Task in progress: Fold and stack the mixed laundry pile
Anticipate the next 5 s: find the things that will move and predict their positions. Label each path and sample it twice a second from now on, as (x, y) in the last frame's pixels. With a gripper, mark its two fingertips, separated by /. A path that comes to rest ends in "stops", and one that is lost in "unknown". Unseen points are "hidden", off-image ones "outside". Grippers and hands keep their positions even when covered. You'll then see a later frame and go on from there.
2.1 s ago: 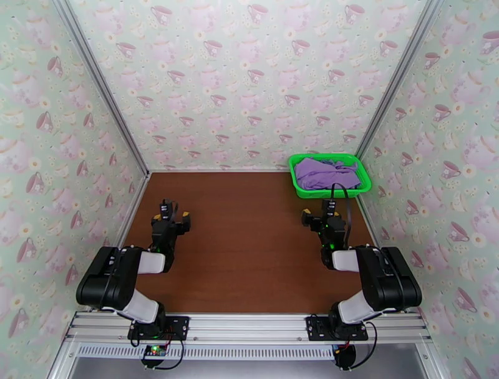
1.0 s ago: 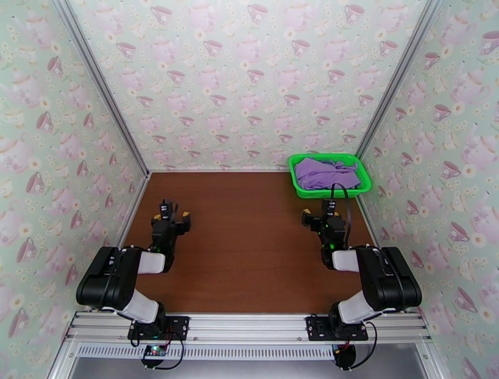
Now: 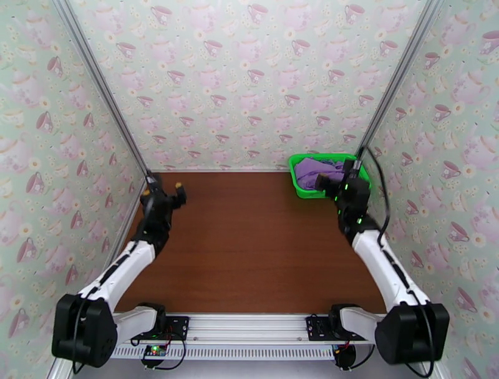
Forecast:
purple T-shirt: (325, 174) (324, 173) (323, 173) (322, 172) (319, 163) (316, 154) (317, 160) (319, 172) stops
pale mauve garment: (340, 172) hidden hidden hidden hidden (338, 160) (338, 168) (338, 178) stops
left gripper: (147, 192)/(179, 184) (161, 197)/(189, 193) (176, 202)/(200, 202) (190, 206)/(209, 210) (191, 205)/(210, 209) (192, 204)/(212, 208) (193, 205)/(213, 209) (195, 206)/(215, 210) stops
right gripper: (320, 177)/(349, 182) (318, 174)/(339, 178) (316, 172)/(330, 175) (315, 168)/(322, 170) (322, 150)/(327, 152) (328, 132)/(332, 134) (325, 139)/(333, 142) (318, 155)/(332, 161) (314, 170)/(330, 176) (316, 181)/(325, 185) (321, 170)/(325, 172)

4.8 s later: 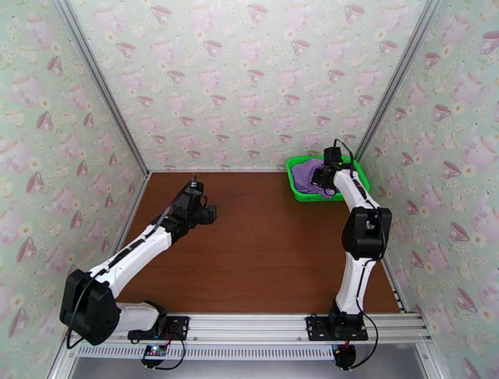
purple T-shirt: (321, 176) (320, 169) (315, 175) (319, 169) (321, 174) (321, 174) (321, 174) (321, 174) (321, 174) (321, 168) (334, 136)
pale mauve garment: (338, 183) (342, 175) (338, 177) (341, 174) (338, 182) hidden hidden hidden hidden (339, 181) (331, 193)
left gripper: (196, 207)/(216, 212) (197, 207)/(217, 212) (198, 208)/(217, 213) (210, 209)/(229, 215) (256, 208)/(273, 218) (247, 203)/(263, 212) (244, 205)/(259, 214) (244, 205)/(259, 214) (244, 205)/(259, 214) (242, 205)/(257, 214) (236, 205)/(252, 213)
right gripper: (318, 182)/(321, 184) (328, 146)/(331, 147) (322, 150)/(326, 151) (329, 144)/(334, 146) (320, 164)/(335, 169) (320, 183)/(337, 187) (315, 189)/(330, 194) (319, 189)/(324, 191) (320, 188)/(323, 189) (324, 154)/(327, 156) (348, 78)/(351, 77)

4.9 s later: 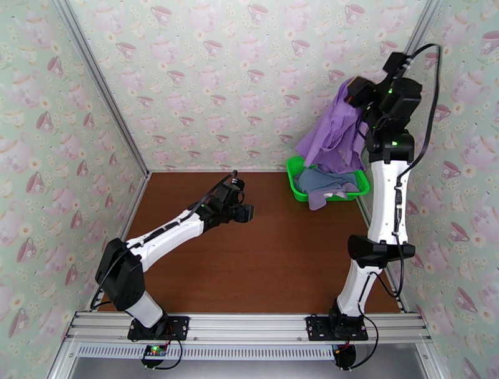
purple T-shirt: (334, 136) (325, 137) (248, 213) (245, 220) (241, 228) (237, 234) (229, 220) (239, 204) (241, 206) (234, 226) (233, 230)
left gripper: (238, 205)/(253, 213) (218, 204)/(236, 210) (154, 205)/(176, 203) (168, 211)/(185, 208) (182, 216)/(195, 213) (195, 219)/(203, 216) (191, 187)/(195, 185) (176, 173)/(179, 173) (140, 181)/(143, 183) (134, 193)/(138, 196) (178, 189)/(181, 190)
right gripper: (350, 80)/(353, 80) (327, 72)/(331, 70) (229, 189)/(233, 192) (241, 199)/(247, 201) (254, 209)/(261, 210) (266, 216)/(274, 218) (280, 194)/(284, 195) (298, 177)/(302, 178) (318, 166)/(321, 166) (315, 168)/(318, 168) (276, 178)/(280, 178)

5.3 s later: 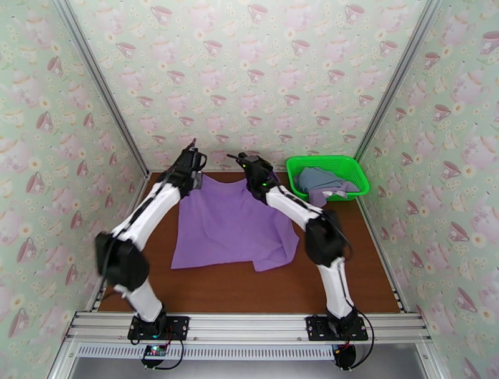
purple T-shirt: (232, 225) (231, 223) (230, 221) (229, 221) (229, 221) (227, 221) (227, 221) (227, 220) (227, 218) (232, 213) (240, 213)
left gripper: (197, 184)/(201, 183) (188, 202)/(198, 200) (178, 220)/(195, 216) (165, 246)/(187, 236) (160, 264)/(182, 249) (167, 264)/(178, 255) (170, 262)/(177, 256) (171, 260)/(176, 256) (171, 246)/(173, 244) (156, 205)/(158, 203) (144, 172)/(146, 170)
right gripper: (249, 181)/(253, 181) (259, 200)/(270, 202) (270, 219)/(287, 223) (258, 253)/(275, 248) (252, 265)/(267, 257) (250, 265)/(262, 259) (243, 265)/(252, 260) (238, 265)/(243, 261) (248, 257)/(250, 254) (284, 217)/(287, 215) (304, 164)/(307, 162)

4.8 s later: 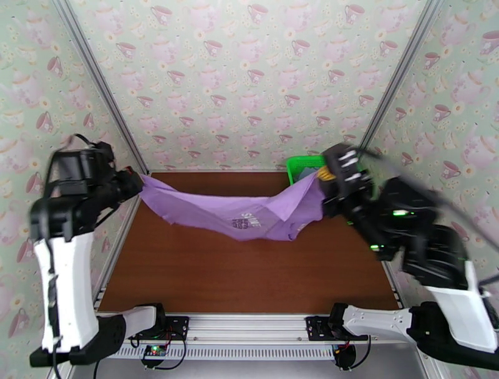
purple T-shirt: (243, 211) (234, 215) (232, 190) (238, 165) (240, 204) (230, 219) (226, 222) (227, 226) (226, 226) (224, 222) (224, 221)
left gripper: (138, 178)/(140, 176) (153, 164)/(155, 162) (164, 145)/(166, 143) (169, 161)/(171, 159) (178, 241)/(180, 239) (160, 239)/(162, 237) (157, 240)/(159, 239) (158, 247)/(160, 245) (158, 245)/(161, 243) (158, 238)/(161, 234) (157, 236)/(164, 229)
right gripper: (318, 174)/(321, 172) (284, 150)/(287, 149) (269, 124)/(272, 124) (274, 147)/(277, 146) (263, 244)/(265, 242) (260, 261)/(262, 259) (283, 251)/(285, 249) (276, 259)/(279, 257) (272, 252)/(274, 250) (269, 235)/(273, 234) (268, 231)/(275, 231)

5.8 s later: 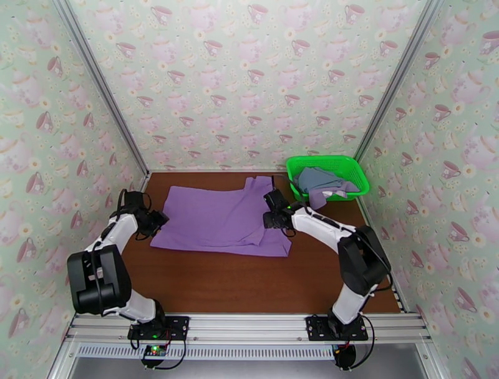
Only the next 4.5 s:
purple T-shirt: (224, 220) (224, 220) (224, 220) (224, 220) (224, 220) (225, 222) (230, 227) (234, 232) stops
left gripper: (156, 233)/(168, 220) (156, 233)/(168, 220) (156, 234)/(168, 220) (156, 235)/(169, 222) (157, 239)/(170, 226) (158, 244)/(171, 230) (156, 248)/(171, 232) (154, 251)/(171, 233) (155, 213)/(171, 203) (161, 211)/(176, 203)
right gripper: (265, 225)/(279, 226) (254, 238)/(263, 239) (251, 237)/(256, 237) (249, 226)/(256, 227) (255, 228)/(269, 229) (269, 246)/(285, 247) (275, 244)/(292, 246) (281, 241)/(299, 244) (271, 214)/(290, 217) (267, 218)/(286, 220)

